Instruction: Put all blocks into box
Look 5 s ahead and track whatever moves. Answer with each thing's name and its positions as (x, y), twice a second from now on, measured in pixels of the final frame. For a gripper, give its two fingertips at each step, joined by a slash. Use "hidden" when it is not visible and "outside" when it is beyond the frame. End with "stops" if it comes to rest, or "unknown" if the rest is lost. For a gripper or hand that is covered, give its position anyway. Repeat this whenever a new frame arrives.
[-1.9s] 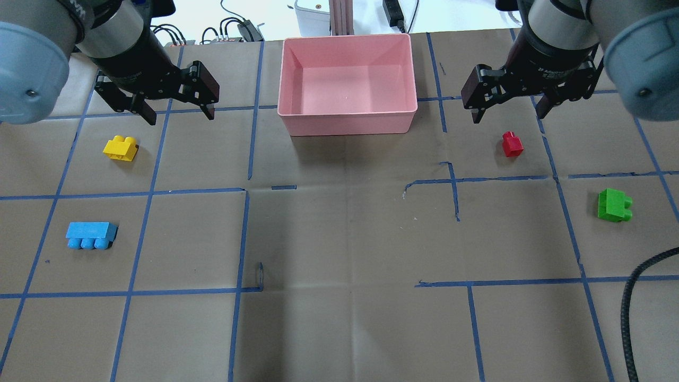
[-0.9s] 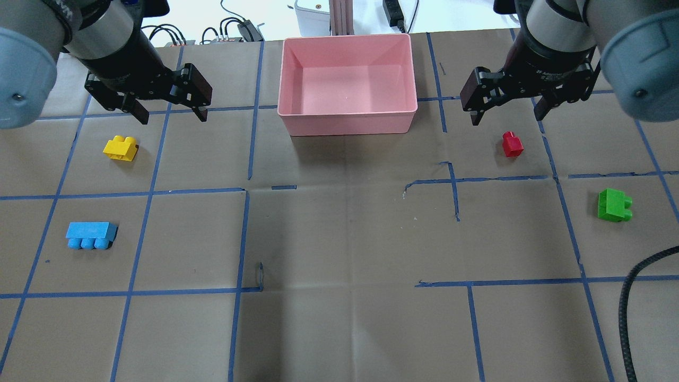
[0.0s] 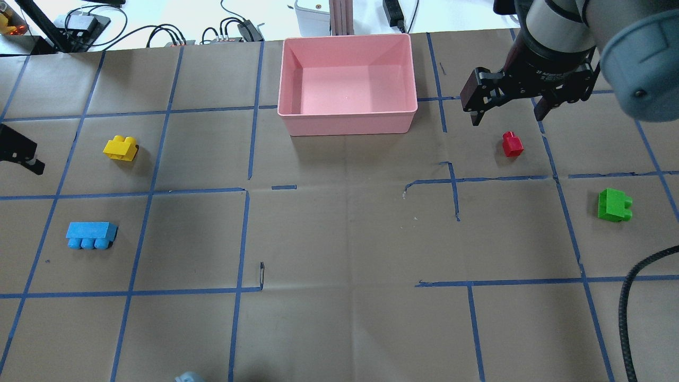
robot's left gripper: outside/(46, 169) outside/(29, 207) (8, 199)/(23, 225) (26, 188)/(18, 229) (61, 201)/(47, 241) (83, 206)/(70, 243) (95, 212)/(84, 247) (100, 216)/(87, 251) (104, 219)/(91, 255) (107, 222)/(94, 257) (108, 223)/(96, 257)
robot's right gripper: (476, 121)/(534, 117) (505, 116)/(561, 108) (599, 111)/(655, 102) (615, 125)/(665, 121) (606, 151)/(651, 150) (611, 178)/(654, 182) (603, 187)/(644, 192) (597, 193)/(637, 198) (596, 199)/(636, 203) (599, 204)/(639, 208) (601, 207)/(635, 210)

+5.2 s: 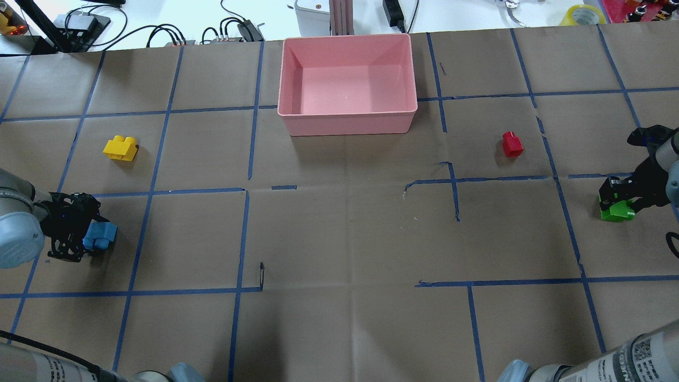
green block: (616, 206) (627, 173) (588, 108) (501, 46) (387, 40) (338, 71) (333, 94) stops
long blue block: (91, 235) (90, 233) (74, 220) (46, 195) (20, 157) (42, 137) (93, 97) (159, 61) (251, 53) (295, 70) (303, 77)
robot's left gripper: (107, 224)/(96, 255) (105, 226)/(97, 250) (94, 217)/(87, 241) (56, 189)/(52, 214) (27, 149)/(26, 175) (52, 127)/(60, 148) (95, 90)/(114, 101) (155, 57)/(179, 58) (240, 53)/(266, 50) (285, 67)/(309, 65) (293, 74)/(315, 71)
robot's right gripper: (604, 207)/(630, 210) (618, 181)/(646, 184) (598, 91)/(625, 92) (490, 47)/(514, 44) (365, 41)/(387, 39) (326, 69)/(348, 68) (328, 62)/(361, 60) (390, 47)/(426, 42) (457, 37)/(498, 28) (482, 82)/(522, 75) (487, 120)/(524, 115)

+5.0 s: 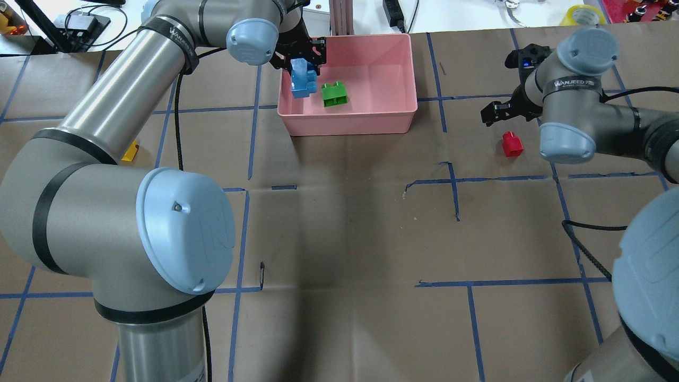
long blue block: (303, 77) (303, 93) stops
small red block: (512, 143) (512, 143) (512, 144) (510, 139) (496, 111) (433, 69) (373, 56) (371, 75) (369, 93) stops
robot's left gripper: (293, 74)/(315, 71) (283, 61)/(317, 55) (228, 36)/(266, 30) (154, 47)/(190, 44) (92, 67)/(126, 72) (85, 80)/(100, 103) (88, 101)/(78, 132) (106, 116)/(91, 146) (117, 126)/(105, 155) (124, 134)/(114, 163) (127, 139)/(117, 168)
robot's right gripper: (488, 121)/(525, 117) (491, 143)/(527, 140) (496, 149)/(529, 145) (503, 146)/(516, 145) (492, 115)/(505, 114) (420, 66)/(434, 66) (363, 58)/(376, 59) (352, 62)/(371, 63) (347, 64)/(381, 67) (374, 71)/(412, 71) (410, 91)/(455, 88)

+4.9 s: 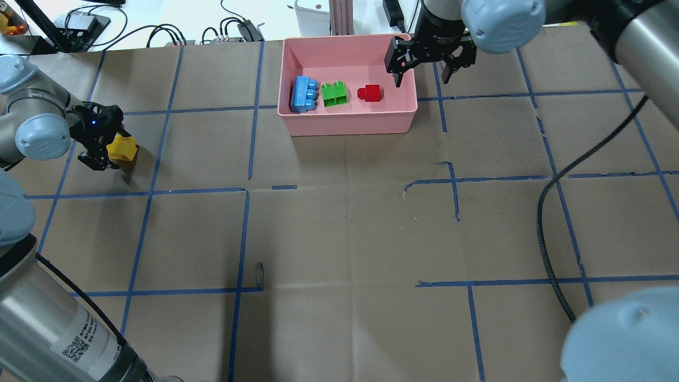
yellow block: (120, 149) (119, 149) (117, 147) (96, 123) (125, 83) (182, 63) (242, 47) (296, 65) (323, 83) (327, 101) (334, 106)
robot's left gripper: (127, 139)/(117, 168) (125, 141)/(118, 164) (122, 140)/(116, 159) (101, 116)/(97, 137) (118, 76)/(122, 97) (182, 38)/(196, 53) (237, 37)/(259, 42) (288, 64)/(312, 64) (310, 82)/(333, 82) (294, 64)/(330, 62) (232, 43)/(274, 41)
robot's right gripper: (400, 85)/(443, 82) (424, 103)/(473, 101) (442, 127)/(494, 123) (459, 136)/(515, 129) (460, 134)/(516, 127) (461, 135)/(517, 128) (461, 138)/(517, 131) (463, 137)/(520, 130) (468, 144)/(527, 138) (471, 147)/(531, 140) (471, 151)/(532, 144)

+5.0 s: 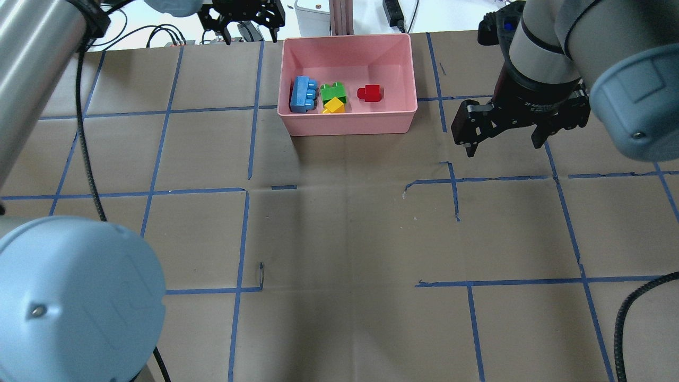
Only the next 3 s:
robot's left gripper: (229, 45)/(271, 42) (188, 88)/(236, 87) (165, 127)/(216, 125) stops
robot's right gripper: (471, 151)/(532, 144) (472, 159)/(532, 152) (472, 162)/(532, 155) (473, 162)/(533, 154) (473, 164)/(533, 157) (472, 184)/(531, 178) (471, 198)/(530, 192)

